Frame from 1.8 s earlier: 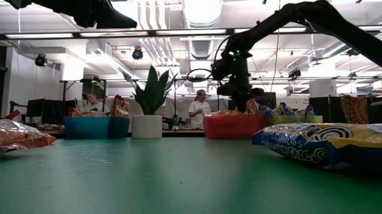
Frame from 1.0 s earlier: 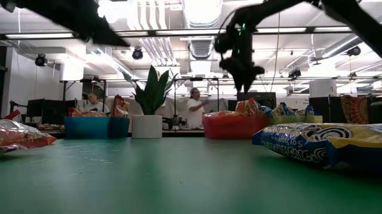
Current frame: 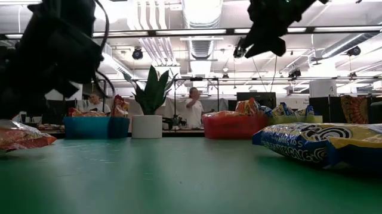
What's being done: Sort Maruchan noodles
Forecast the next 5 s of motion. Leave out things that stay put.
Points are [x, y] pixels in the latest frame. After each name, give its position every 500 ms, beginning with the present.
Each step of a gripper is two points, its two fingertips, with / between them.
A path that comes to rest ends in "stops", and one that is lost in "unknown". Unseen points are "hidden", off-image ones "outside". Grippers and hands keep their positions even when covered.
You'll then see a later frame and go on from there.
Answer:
orange noodle packet: [22, 134] [124, 134] [166, 134] [166, 134] [165, 135] [163, 134] [162, 134] [161, 133] [169, 121] [190, 95] [212, 68]
robot's left gripper: [1, 116]/[1, 121] [123, 100]/[124, 102] [147, 100]/[145, 102] [140, 112]/[139, 112] [149, 127]/[149, 128] [142, 144]/[143, 145] [142, 144]/[143, 146] [144, 143]/[144, 144] [139, 117]/[139, 117] [141, 45]/[141, 45] [133, 27]/[134, 27]
robot's right gripper: [243, 49]/[246, 56] [240, 58]/[243, 65] [231, 94]/[238, 102] [208, 114]/[223, 127] [188, 120]/[205, 135] [175, 118]/[191, 136] [162, 120]/[175, 139] [165, 124]/[171, 132] [167, 120]/[169, 123] [168, 92]/[169, 94] [209, 55]/[210, 56]

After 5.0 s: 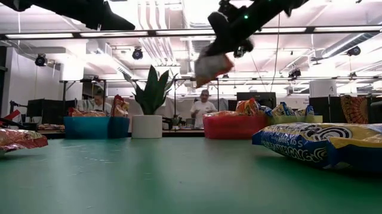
orange noodle packet: [212, 68] [232, 80] [237, 107] [231, 107] [226, 104] [226, 104] [226, 105] [227, 107] stops
robot's left gripper: [133, 27]/[134, 27] [133, 27]/[134, 28] [133, 27]/[134, 28] [133, 27]/[134, 28] [133, 28]/[134, 28] [133, 28]/[134, 28] [133, 28]/[134, 28] [133, 28]/[134, 28] [133, 28]/[134, 28] [133, 28]/[134, 28] [140, 47]/[141, 45]
robot's right gripper: [209, 55]/[210, 56] [228, 69]/[229, 69] [231, 97]/[232, 96] [218, 101]/[223, 96] [209, 91]/[215, 87] [215, 79]/[217, 78] [211, 107]/[211, 107] [211, 95]/[211, 95] [214, 106]/[214, 105] [212, 96]/[213, 96] [217, 65]/[217, 65]

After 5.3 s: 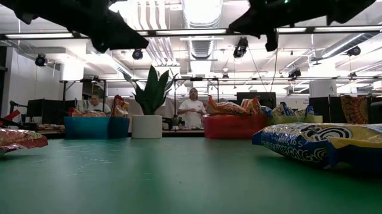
red noodle packet: [16, 140] [16, 140] [16, 140] [16, 140] [16, 140] [16, 140] [16, 140] [16, 141] [16, 142] [26, 132] [62, 96]
robot's left gripper: [147, 46]/[148, 44] [143, 52]/[142, 48] [143, 53]/[143, 50] [138, 50]/[137, 43] [101, 37]/[90, 13] [67, 65]/[45, 48] [45, 87]/[17, 71] [25, 129]/outside [16, 151]/outside [26, 138]/[24, 138] [99, 62]/[99, 62]
robot's right gripper: [228, 29]/[228, 29] [259, 66]/[259, 66] [260, 87]/[260, 87] [263, 81]/[263, 82] [266, 81]/[266, 81] [261, 77]/[261, 77] [260, 75]/[260, 75] [260, 77]/[260, 77] [256, 71]/[256, 71] [256, 73]/[256, 73] [254, 70]/[254, 70]

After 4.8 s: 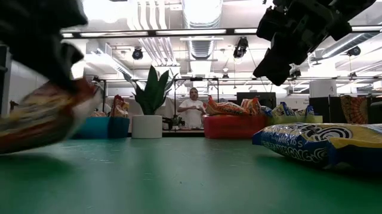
red noodle packet: [46, 119] [87, 61] [84, 79] [89, 102] [93, 109] stops
robot's left gripper: [75, 94]/[75, 94] [102, 34]/[102, 34] [79, 59]/[79, 59] [96, 87]/[96, 87] [101, 102]/[102, 102] [98, 99]/[99, 99] [96, 95]/[103, 97] [112, 83]/[120, 82] [129, 50]/[129, 43] [135, 48]/[134, 41] [139, 52]/[139, 46]
robot's right gripper: [256, 72]/[256, 72] [251, 70]/[251, 70] [248, 72]/[248, 72] [248, 73]/[248, 73] [248, 74]/[248, 74] [248, 74]/[248, 74] [248, 74]/[248, 74] [255, 62]/[255, 63] [298, 32]/[298, 32] [369, 97]/[369, 97] [308, 122]/[308, 122]

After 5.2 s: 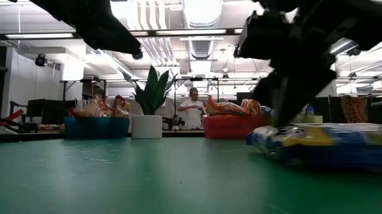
blue and yellow noodle packet: [319, 146] [306, 142] [292, 138] [261, 135] [199, 136] stops
robot's left gripper: [139, 52]/[139, 47] [140, 52]/[140, 46] [141, 50]/[142, 46] [142, 48]/[144, 43] [150, 78]/[152, 78] [167, 99]/[167, 100] [168, 117]/[168, 118] [167, 121]/[167, 121] [171, 118]/[171, 118] stops
robot's right gripper: [282, 123]/[282, 123] [220, 87]/[220, 87] [305, 38]/[305, 38] [242, 128]/[242, 128] [247, 122]/[247, 122] [266, 117]/[266, 117] [259, 107]/[259, 107] [259, 109]/[268, 118] [256, 106]/[270, 121] [255, 105]/[269, 120] [254, 109]/[267, 121]

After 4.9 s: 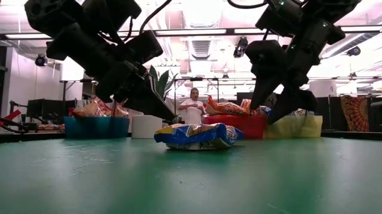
blue and yellow noodle packet: [199, 136] [199, 137] [201, 137] [199, 137] [196, 136] [196, 136] [192, 134] [191, 133] [200, 113] [240, 78] [275, 67]
robot's left gripper: [172, 117]/[172, 117] [171, 127]/[171, 127] [173, 135]/[173, 135] [173, 137]/[173, 137] [174, 136]/[174, 136] [174, 136]/[174, 136] [175, 135]/[175, 135] [174, 135]/[174, 135] [169, 76]/[169, 76] [157, 8]/[157, 8] outside
robot's right gripper: [255, 109]/[268, 121] [244, 107]/[259, 125] [229, 113]/[245, 133] [214, 118]/[226, 140] [206, 118]/[218, 140] [205, 117]/[216, 139] [198, 114]/[206, 129] [200, 121]/[201, 122] [201, 89]/[201, 90] [240, 54]/[240, 54] [271, 59]/[271, 59]

